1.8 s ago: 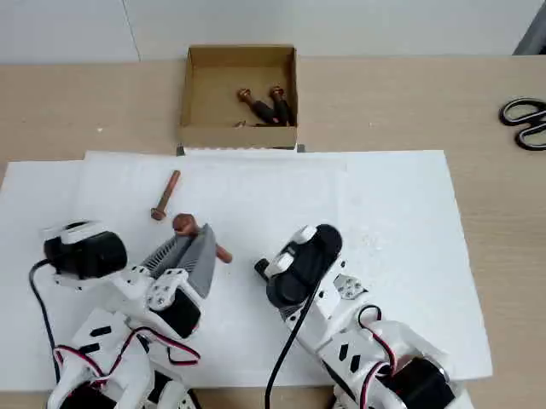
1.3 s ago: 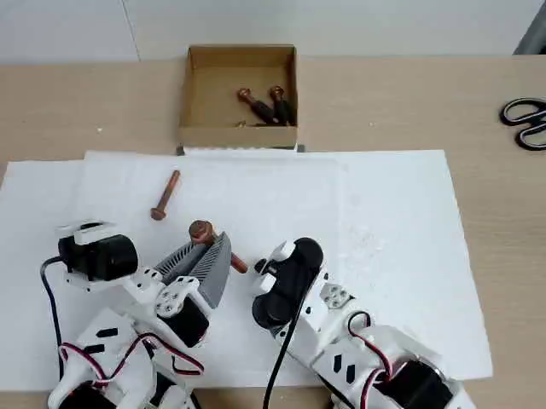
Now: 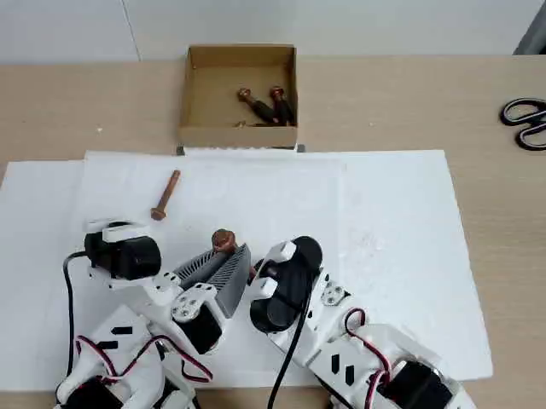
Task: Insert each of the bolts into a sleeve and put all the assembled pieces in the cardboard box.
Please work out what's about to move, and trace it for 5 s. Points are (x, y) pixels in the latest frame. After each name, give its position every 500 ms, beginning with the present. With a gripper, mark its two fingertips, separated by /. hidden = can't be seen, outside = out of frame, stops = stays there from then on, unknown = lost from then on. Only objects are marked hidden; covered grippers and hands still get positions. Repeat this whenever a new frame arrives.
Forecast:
copper bolt: (237, 256) (236, 259) (235, 262) (259, 257) (276, 242) (287, 182) (298, 123) (301, 78) (277, 91) (253, 105) (243, 111)
black sleeve: (261, 275) hidden hidden (258, 255) (276, 239) (287, 181) (297, 122) (301, 77) (274, 89) (246, 101) (235, 107)
left gripper: (227, 248)/(246, 245) (226, 251)/(245, 248) (224, 253)/(245, 251) (222, 247)/(240, 269) (196, 233)/(208, 237) (181, 232)/(193, 235) (166, 232)/(177, 233) (155, 232)/(165, 232) (157, 233)/(167, 233) stops
right gripper: (255, 284)/(271, 267) (249, 278)/(264, 259) (242, 272)/(257, 252) (252, 262)/(268, 242) (268, 247)/(286, 228) (278, 187)/(297, 172) (288, 127)/(308, 116) (292, 81)/(313, 71) (270, 89)/(297, 74) (249, 98)/(281, 77) (246, 122)/(276, 104)

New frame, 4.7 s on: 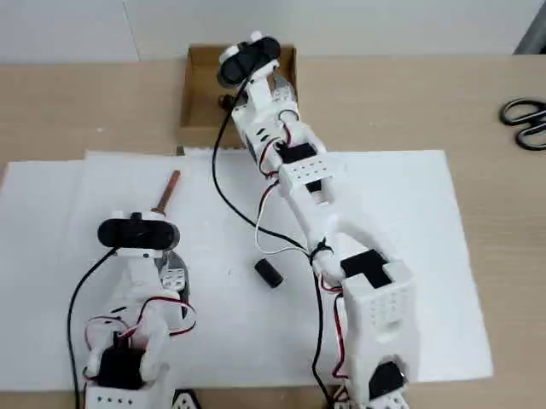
left gripper: (160, 234)/(171, 234) (160, 234)/(171, 234) (160, 234)/(171, 234) (160, 234)/(171, 234) (160, 234)/(171, 234) (150, 237)/(160, 237) (140, 240)/(150, 240) stops
right gripper: (241, 101)/(275, 78) (249, 136)/(277, 121) (259, 176)/(281, 166) (259, 248)/(278, 235) (258, 272)/(278, 256) (256, 277)/(277, 260) (253, 281)/(275, 263) (253, 281)/(275, 264) (253, 282)/(274, 265) (251, 284)/(271, 267) (251, 283)/(268, 269)

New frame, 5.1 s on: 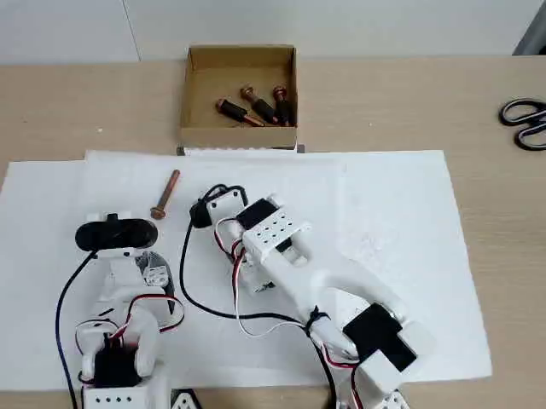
copper bolt: (165, 194) (159, 191) (159, 191) (159, 191) (159, 191) (159, 191) (159, 191) (159, 191) (160, 190) (166, 195) (162, 205)
black sleeve: (260, 275) (256, 262) hidden hidden hidden hidden hidden hidden hidden hidden hidden
white paper sheet: (207, 262) (200, 259) (200, 259) (200, 259) (200, 259) (200, 259) (200, 259) (200, 259) (199, 257) stops
left gripper: (140, 240)/(150, 240) (140, 240)/(150, 240) (129, 227)/(140, 228) (128, 182)/(141, 181) (133, 172)/(151, 171) (138, 180)/(159, 180) (141, 184)/(163, 185) (144, 189)/(166, 192) (152, 191)/(168, 195) (160, 196)/(175, 195) (156, 211)/(168, 202)
right gripper: (251, 282)/(268, 268) (247, 269)/(264, 256) (296, 249)/(315, 239) (336, 260)/(356, 255) (366, 261)/(387, 261) (378, 258)/(399, 259) (381, 256)/(402, 258) stops

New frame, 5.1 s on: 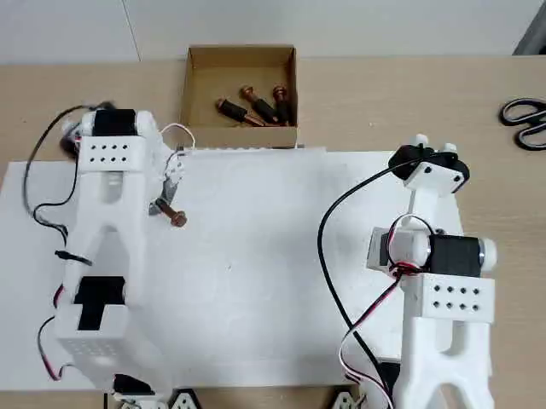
copper bolt: (161, 207) (168, 207) (169, 225) (168, 230) (168, 230) (168, 230) (168, 230) (168, 230) (168, 230) (168, 226) (169, 222)
left gripper: (155, 214)/(167, 203) (159, 216)/(161, 201) (159, 216)/(180, 154) (142, 214)/(186, 174) (135, 216)/(177, 208) (134, 197)/(159, 216) (139, 190)/(151, 226) (160, 205)/(168, 238) (171, 216)/(176, 252) (175, 216)/(178, 243) (178, 214)/(180, 228)

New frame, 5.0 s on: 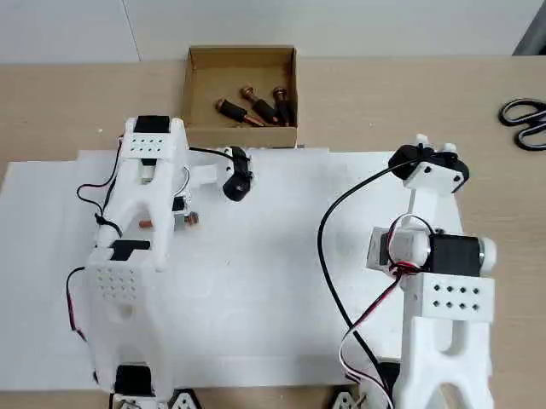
copper bolt: (169, 222) (180, 182) (175, 158) (175, 153) (182, 174) (203, 200) (227, 215) (238, 227) (240, 226) (243, 236) (246, 246)
black sleeve: hidden hidden (354, 238) (330, 234) (297, 239) (270, 260) (266, 262) stops
left gripper: (178, 214)/(180, 228) (187, 176)/(191, 190) (178, 148)/(190, 160) (170, 143)/(189, 151) (170, 166)/(194, 164) (189, 188)/(205, 180) (212, 201)/(231, 193) (224, 212)/(242, 205) (227, 208)/(246, 202) (230, 218)/(251, 213) (234, 228)/(256, 224)
right gripper: (384, 255)/(404, 257) (376, 251)/(397, 252) (350, 244)/(371, 243) (319, 241)/(341, 233) (287, 243)/(306, 231) (262, 267)/(279, 251) (258, 269)/(275, 252) stops

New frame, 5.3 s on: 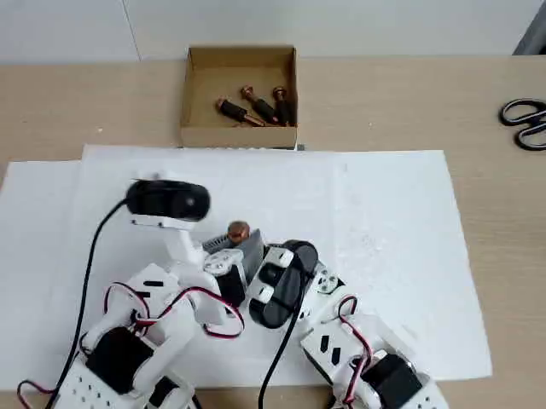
copper bolt: (248, 251) (247, 262) (257, 256) (260, 261) (262, 262) (277, 251) (308, 234) (342, 216) (336, 173) (310, 120) (286, 75)
black sleeve: (264, 259) hidden (258, 255) (261, 258) (262, 258) (277, 247) (308, 231) (342, 213) (336, 170) (310, 118) (285, 73)
left gripper: (236, 234)/(258, 230) (240, 246)/(261, 245) (241, 246)/(264, 257) (237, 246)/(269, 266) (218, 237)/(231, 243) (181, 235)/(190, 236) (174, 227)/(184, 228) (177, 216)/(187, 217) stops
right gripper: (257, 267)/(274, 249) (248, 267)/(265, 249) (253, 263)/(270, 245) (254, 264)/(270, 243) (254, 264)/(271, 243) (269, 253)/(286, 234) (298, 235)/(318, 222) (329, 215)/(353, 209) (322, 176)/(346, 168) (299, 124)/(320, 115) (276, 80)/(295, 71)

